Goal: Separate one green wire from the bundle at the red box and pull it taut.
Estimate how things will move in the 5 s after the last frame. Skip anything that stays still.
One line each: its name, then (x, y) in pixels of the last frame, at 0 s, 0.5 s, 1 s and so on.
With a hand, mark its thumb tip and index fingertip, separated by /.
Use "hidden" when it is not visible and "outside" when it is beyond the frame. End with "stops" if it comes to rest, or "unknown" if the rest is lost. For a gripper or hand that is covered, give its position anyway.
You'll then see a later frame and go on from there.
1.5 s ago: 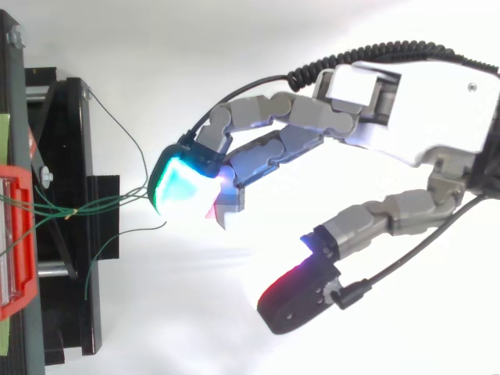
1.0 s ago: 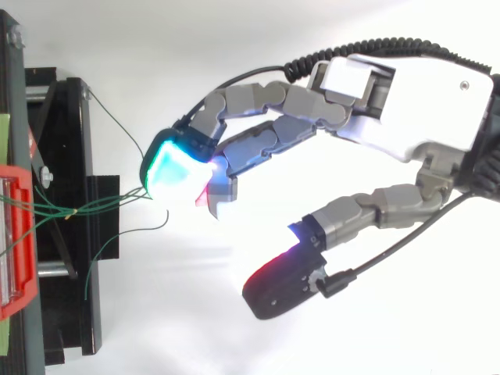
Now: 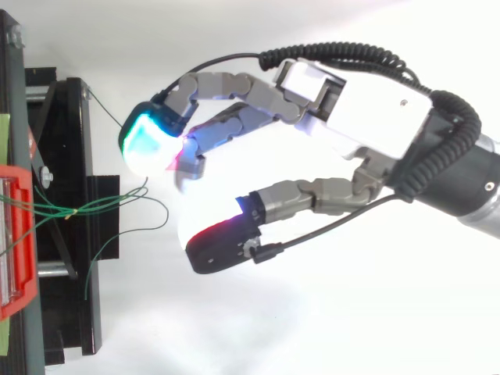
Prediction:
green wire bundle: (91, 206) (91, 207) (91, 208) (91, 211) (91, 218) (93, 220) (93, 218) (92, 214) (91, 211) (95, 221) (96, 221)
robot hand: (184, 247)/(142, 173) (156, 259)/(118, 191) (128, 270)/(93, 208) (106, 285)/(74, 227) (105, 305)/(78, 252) (102, 310)/(80, 261) (99, 301)/(83, 259) (96, 277)/(83, 241) (93, 252)/(84, 223) (77, 253)/(72, 236) (84, 266)/(80, 237)

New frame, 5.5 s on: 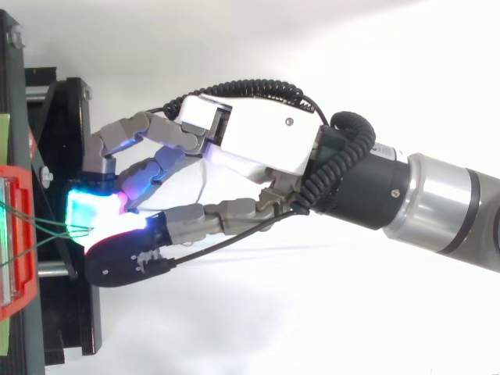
green wire bundle: (106, 227) (113, 234) (119, 241) (120, 242) (121, 242) (123, 244) (125, 243) stops
robot hand: (85, 255)/(84, 245) (101, 268)/(98, 249) (120, 280)/(114, 254) (117, 280)/(116, 256) (115, 280)/(119, 257) (119, 282)/(120, 258) (116, 276)/(125, 257) (114, 269)/(130, 257) (121, 277)/(129, 256) (121, 278)/(128, 255) (116, 273)/(127, 255)

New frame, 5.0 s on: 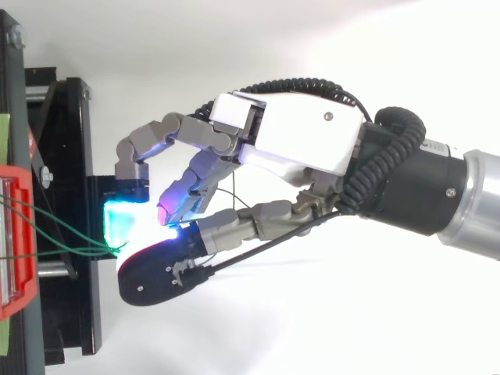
green wire bundle: (128, 244) (129, 245) (130, 244) (130, 244) (131, 245) (133, 245) (133, 244) (133, 243) (133, 240) (133, 237) (133, 231)
robot hand: (116, 273)/(127, 255) (122, 274)/(131, 257) (119, 270)/(133, 257) (123, 276)/(134, 257) (121, 273)/(137, 257) (118, 267)/(140, 257) (121, 272)/(139, 256) (123, 272)/(138, 255) (116, 247)/(138, 255) (109, 223)/(138, 254) (124, 273)/(139, 254)

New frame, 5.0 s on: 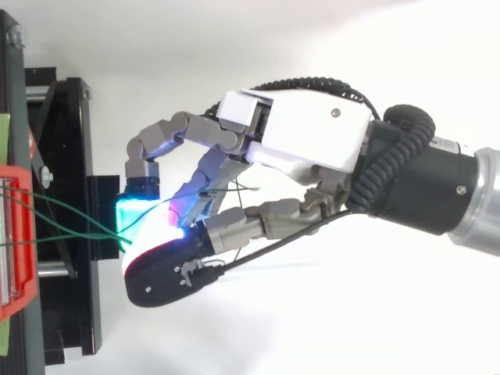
green wire bundle: (133, 231) (134, 230) (134, 229) (134, 228) (133, 228) (133, 228) (133, 219) (132, 206) (131, 204) stops
robot hand: (124, 273)/(139, 254) (132, 279)/(138, 252) (125, 257)/(139, 248) (117, 234)/(140, 245) (115, 226)/(141, 245) (116, 228)/(141, 247) (125, 225)/(150, 237) (132, 221)/(156, 217) (127, 200)/(157, 215) stops

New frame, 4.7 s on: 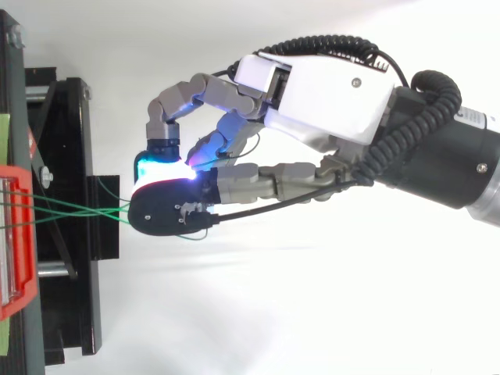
robot hand: (130, 201)/(158, 215) (129, 196)/(158, 215) (129, 191)/(159, 214) (133, 197)/(161, 215) (134, 196)/(161, 215) (131, 184)/(161, 214) (131, 180)/(161, 210) (132, 180)/(161, 209) (132, 184)/(159, 211) (130, 177)/(160, 213) (132, 181)/(160, 214)

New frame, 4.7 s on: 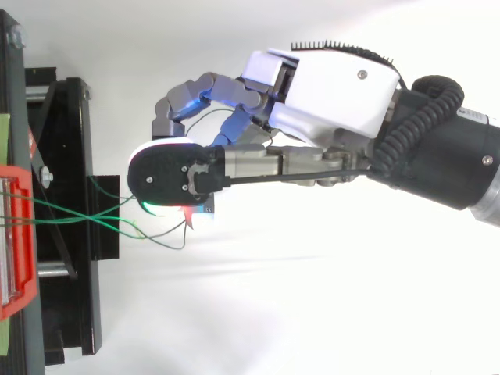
robot hand: (128, 167)/(160, 213) (135, 191)/(159, 214) (142, 215)/(159, 215) (148, 238)/(158, 216) (127, 171)/(160, 213) (133, 191)/(160, 210) (145, 226)/(162, 212) (135, 199)/(161, 212) (136, 206)/(160, 213) (132, 195)/(160, 214) (130, 184)/(160, 215)

